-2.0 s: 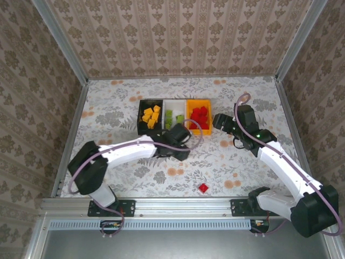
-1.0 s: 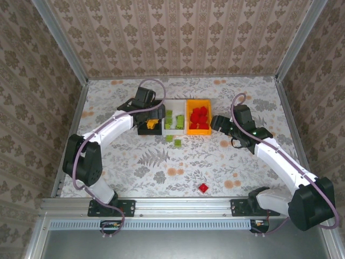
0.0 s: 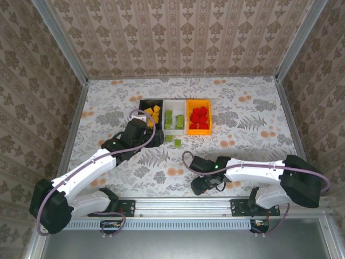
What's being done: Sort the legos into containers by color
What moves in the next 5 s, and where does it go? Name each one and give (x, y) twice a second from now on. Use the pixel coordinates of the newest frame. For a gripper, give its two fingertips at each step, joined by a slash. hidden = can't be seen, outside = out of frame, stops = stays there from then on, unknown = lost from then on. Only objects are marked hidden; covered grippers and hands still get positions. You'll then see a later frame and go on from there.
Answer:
red lego brick: (203, 188) hidden hidden (196, 119) hidden (195, 119) (195, 119) (195, 119) hidden hidden hidden
green lego brick: (178, 143) (178, 143) (178, 143) (178, 143) (178, 143) hidden hidden hidden hidden (174, 122) (175, 123)
robot's left gripper: (141, 134)/(160, 134) (140, 134)/(159, 133) (139, 137)/(158, 136) (141, 141)/(159, 140) (139, 139)/(158, 138) (137, 141)/(156, 140) (136, 142)/(155, 141) (137, 144)/(156, 142) (141, 145)/(159, 144) (144, 146)/(162, 146) (156, 140)/(174, 143)
robot's right gripper: (197, 189)/(209, 182) (203, 186)/(208, 183) (194, 137)/(200, 136) (192, 109)/(200, 109) (186, 118)/(201, 118) (174, 144)/(189, 142) (176, 141)/(183, 140) (181, 139)/(186, 138) (173, 111)/(178, 111) (169, 108)/(183, 107) (184, 118)/(199, 118)

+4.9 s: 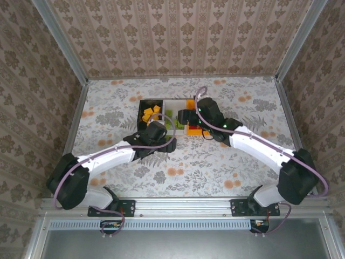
green lego brick: (169, 138) hidden hidden hidden hidden hidden hidden hidden hidden hidden (172, 115)
robot's left gripper: (154, 140)/(172, 142) (166, 145)/(181, 151) (166, 142)/(178, 145) (160, 145)/(172, 147) (157, 144)/(171, 146) (162, 140)/(174, 142) (166, 139)/(172, 140) (169, 143)/(175, 144) (167, 121)/(173, 121) (163, 114)/(181, 115) (126, 109)/(147, 108)
robot's right gripper: (181, 113)/(196, 113) (192, 125)/(207, 125) (194, 122)/(210, 122) (196, 120)/(212, 120) (197, 119)/(213, 120) (200, 118)/(215, 118) (200, 118)/(216, 119) (201, 119)/(217, 120) (204, 118)/(219, 120) (206, 118)/(222, 120) (212, 117)/(231, 120)

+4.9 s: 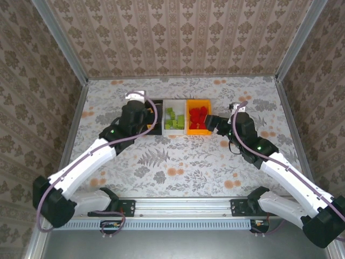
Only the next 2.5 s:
robot's left gripper: (136, 106)/(157, 105) (93, 117)/(113, 113) (100, 126)/(119, 125) (101, 122)/(120, 121) stops
robot's right gripper: (209, 116)/(228, 119) (214, 117)/(234, 122) (219, 118)/(238, 123) (243, 115)/(263, 120) (233, 121)/(252, 122) (232, 119)/(251, 119)

